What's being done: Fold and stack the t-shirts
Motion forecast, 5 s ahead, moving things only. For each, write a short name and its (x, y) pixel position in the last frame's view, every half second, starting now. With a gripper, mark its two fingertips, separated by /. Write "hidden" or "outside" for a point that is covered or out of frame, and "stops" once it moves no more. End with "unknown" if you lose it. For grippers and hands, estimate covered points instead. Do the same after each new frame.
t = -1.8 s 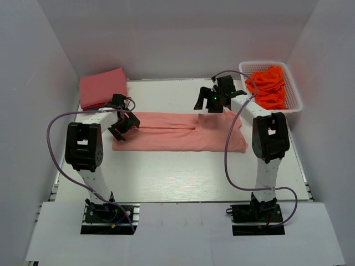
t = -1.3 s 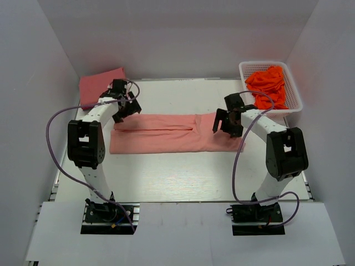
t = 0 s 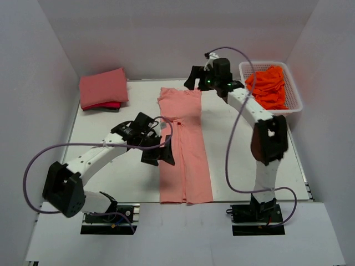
salmon pink t-shirt: (184, 146) (184, 146) (184, 146) (184, 145) (183, 132) (181, 125) (180, 123) stops
robot's left gripper: (159, 165)/(175, 164) (147, 203)/(163, 201) (160, 203)/(169, 201) (170, 202)/(170, 202) (174, 173)/(174, 173) (172, 134)/(172, 134) (168, 130)/(168, 130) (161, 111)/(175, 104) (146, 121)/(160, 114) (162, 136)/(173, 129) (165, 141)/(175, 134)
robot's right gripper: (186, 85)/(199, 85) (206, 166)/(220, 169) (207, 196)/(219, 200) (208, 196)/(208, 196) (204, 171)/(204, 171) (200, 137)/(200, 137) (198, 130)/(198, 130) (187, 99)/(194, 103) (190, 116)/(202, 119) (173, 127)/(184, 128) (183, 113)/(194, 118)

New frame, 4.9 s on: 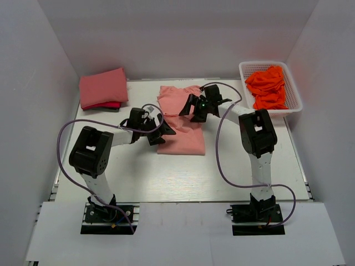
robot's left gripper: (165, 141)/(175, 133) (162, 140)/(174, 133) (157, 109)/(167, 106) (165, 118)/(166, 117) (167, 118)/(167, 118) (166, 119)/(166, 119) (161, 114)/(161, 114) (155, 117)/(167, 111) (145, 124)/(159, 117) (151, 148)/(160, 144) (160, 149)/(160, 149)
robot's right gripper: (180, 115)/(191, 120) (188, 111)/(200, 115) (193, 113)/(202, 113) (196, 118)/(199, 118) (195, 119)/(199, 119) (197, 121)/(197, 121) (200, 116)/(200, 116) (196, 118)/(201, 119) (194, 116)/(207, 117) (193, 149)/(204, 151) (197, 153)/(197, 153)

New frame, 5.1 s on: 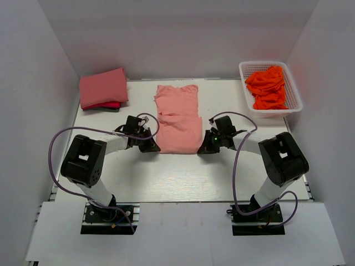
salmon pink t-shirt: (178, 120) (176, 125) (173, 124) (171, 123) (171, 114) (170, 109) (170, 109) (171, 115) (172, 136) stops
robot's left gripper: (160, 150)/(160, 150) (162, 152)/(162, 152) (155, 132)/(155, 132) (146, 114)/(146, 114) (154, 95)/(154, 95) (149, 90)/(160, 81) (154, 108)/(166, 102) (154, 125)/(165, 119) (142, 150)/(156, 144) (143, 136)/(156, 133) (148, 132)/(161, 132)
robot's right gripper: (198, 152)/(198, 152) (200, 149)/(200, 149) (196, 129)/(196, 129) (194, 112)/(194, 112) (195, 98)/(195, 98) (195, 89)/(204, 93) (175, 94)/(183, 96) (177, 111)/(185, 115) (182, 131)/(192, 131) (185, 125)/(197, 123) (188, 129)/(200, 128)

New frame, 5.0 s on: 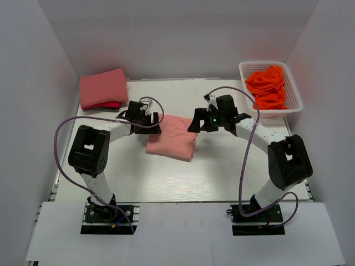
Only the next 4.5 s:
salmon pink t-shirt: (172, 137) (172, 136) (171, 128) (152, 92) (131, 75) (116, 76) (109, 80) (106, 85) (106, 85) (103, 84)
robot's left gripper: (149, 132)/(161, 132) (161, 130)/(161, 130) (161, 113)/(162, 113) (152, 79)/(153, 80) (126, 61)/(127, 61) (106, 63)/(107, 63) (90, 69)/(91, 69) (75, 72)/(93, 70) (81, 74)/(99, 71) (133, 108)/(149, 106)
robot's right gripper: (188, 130)/(200, 128) (192, 128)/(205, 127) (199, 126)/(214, 125) (206, 125)/(221, 125) (209, 129)/(225, 129) (210, 129)/(225, 131) (207, 129)/(222, 132) (206, 127)/(221, 130) (206, 127)/(221, 130) (207, 133)/(222, 135)

